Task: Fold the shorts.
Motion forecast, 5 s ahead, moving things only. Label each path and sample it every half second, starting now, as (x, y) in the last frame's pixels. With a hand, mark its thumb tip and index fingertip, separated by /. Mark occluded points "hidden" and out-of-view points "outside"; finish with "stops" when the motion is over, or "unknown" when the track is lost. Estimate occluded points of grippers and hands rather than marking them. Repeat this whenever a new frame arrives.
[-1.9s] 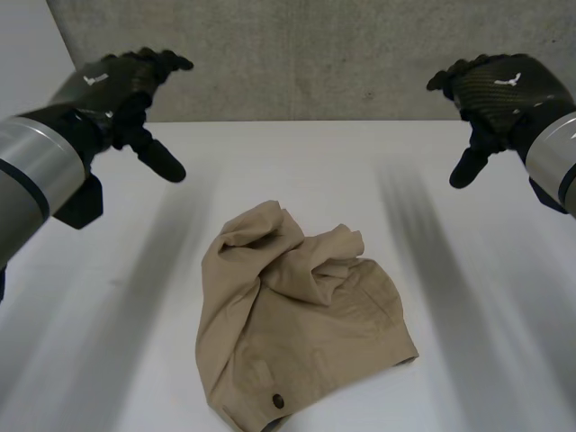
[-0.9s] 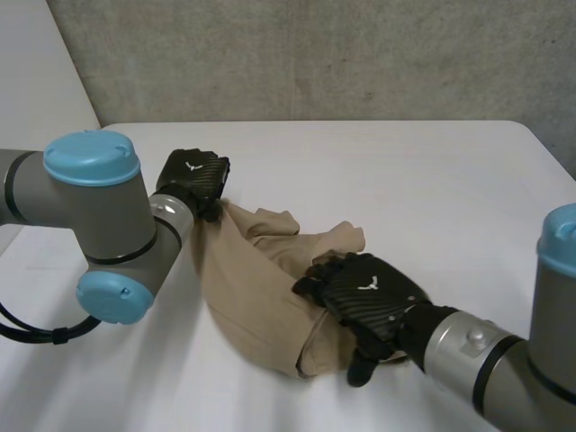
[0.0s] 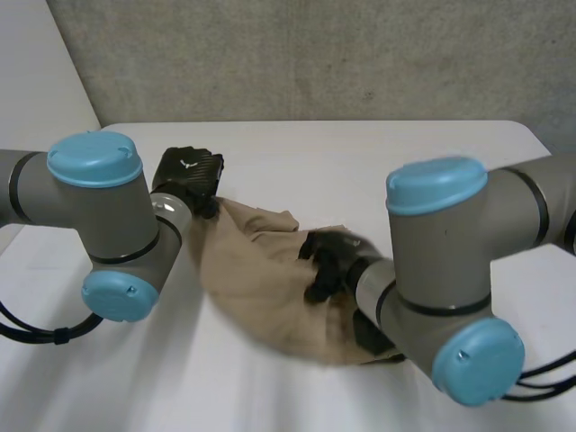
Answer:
khaki shorts: (288, 284) (256, 58) (268, 239) (270, 239) (270, 238) (273, 241) (284, 261) (284, 265) (284, 269) stops
left robot hand: (212, 214)/(218, 195) (121, 0)/(135, 0) (222, 246)/(207, 186) (178, 246)/(186, 179) (164, 275)/(183, 224) (146, 271)/(150, 246) (131, 327)/(139, 303) (132, 338)/(143, 304) (132, 348)/(148, 305) (138, 336)/(154, 293) (152, 291)/(164, 260)
right robot hand: (311, 297)/(302, 256) (393, 0)/(378, 0) (369, 249)/(347, 216) (388, 263)/(368, 230) (395, 273)/(376, 239) (399, 280)/(378, 246) (416, 305)/(385, 275) (416, 312)/(383, 277) (416, 318)/(382, 279) (416, 322)/(381, 280) (416, 323)/(381, 280)

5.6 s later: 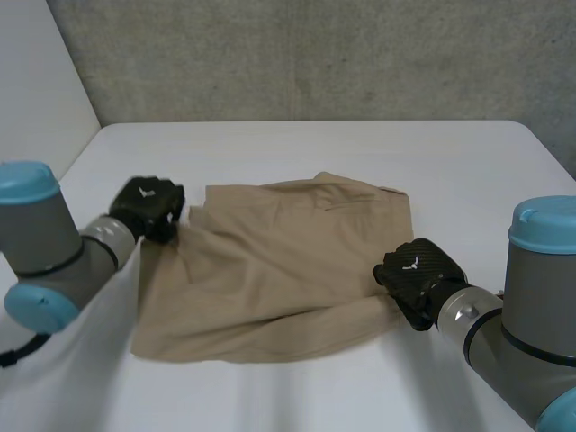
khaki shorts: (277, 270) (281, 266) (285, 263) (288, 260) (289, 255) (298, 239) (327, 220) (312, 87) (305, 118) (308, 214) (309, 213)
left robot hand: (168, 237)/(176, 220) (164, 279)/(176, 251) (161, 322)/(177, 282) (159, 353)/(179, 305) (161, 328)/(175, 295) (148, 248)/(159, 223) (134, 116)/(137, 87) (104, 30)/(110, 20) (130, 126)/(137, 117) (171, 249)/(175, 229) (171, 238)/(175, 219)
right robot hand: (417, 324)/(381, 281) (417, 320)/(384, 276) (418, 316)/(388, 271) (419, 312)/(391, 267) (425, 305)/(397, 260) (436, 260)/(407, 214) (456, 151)/(423, 103) (453, 43)/(429, 27) (427, 130)/(406, 115) (402, 265)/(381, 232) (399, 278)/(378, 240)

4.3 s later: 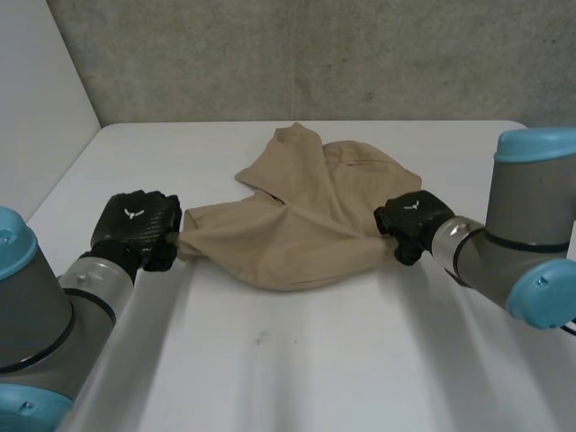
khaki shorts: (308, 214) (308, 214) (309, 213) (309, 212) (308, 211) (304, 204) (315, 245) (317, 199) (320, 41) (301, 219) (315, 279)
left robot hand: (171, 253)/(176, 233) (171, 243)/(175, 223) (170, 232)/(174, 212) (171, 226)/(174, 207) (172, 228)/(176, 209) (166, 230)/(170, 210) (162, 295)/(169, 272) (158, 202)/(164, 178) outside (154, 230)/(157, 208) (156, 355)/(164, 331)
right robot hand: (403, 260)/(383, 229) (400, 273)/(379, 237) (397, 286)/(376, 244) (393, 288)/(373, 247) (387, 274)/(369, 242) (400, 248)/(383, 220) (450, 292)/(420, 264) (487, 196)/(460, 162) outside (467, 203)/(451, 175) (481, 341)/(438, 295)

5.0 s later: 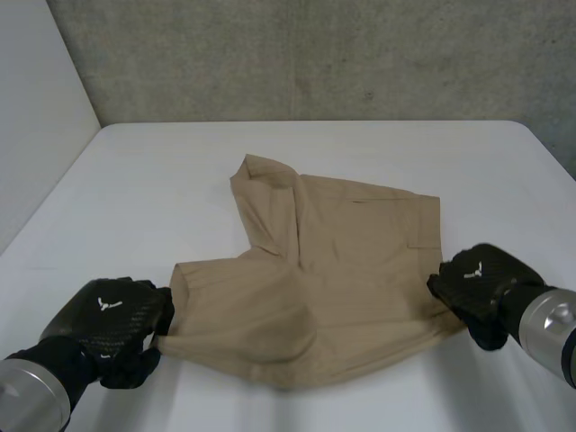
khaki shorts: (315, 279) (310, 290) (306, 301) (305, 301) (305, 301) (304, 301) (304, 301) (304, 301) (304, 301) (304, 301) (310, 289)
left robot hand: (156, 355)/(164, 331) (200, 281)/(217, 241) (245, 208)/(271, 151) (237, 208)/(262, 158) (229, 209)/(252, 165) (222, 213)/(244, 173) (217, 225)/(238, 183) (212, 236)/(232, 193) (195, 244)/(215, 206) (174, 252)/(193, 219) (176, 306)/(193, 261)
right robot hand: (481, 341)/(438, 295) (479, 349)/(432, 302) (476, 357)/(427, 309) (474, 356)/(425, 307) (471, 354)/(424, 306) (469, 353)/(423, 306) (468, 355)/(422, 307) (467, 356)/(421, 308) (467, 355)/(421, 307) (467, 353)/(421, 305) (458, 324)/(425, 285)

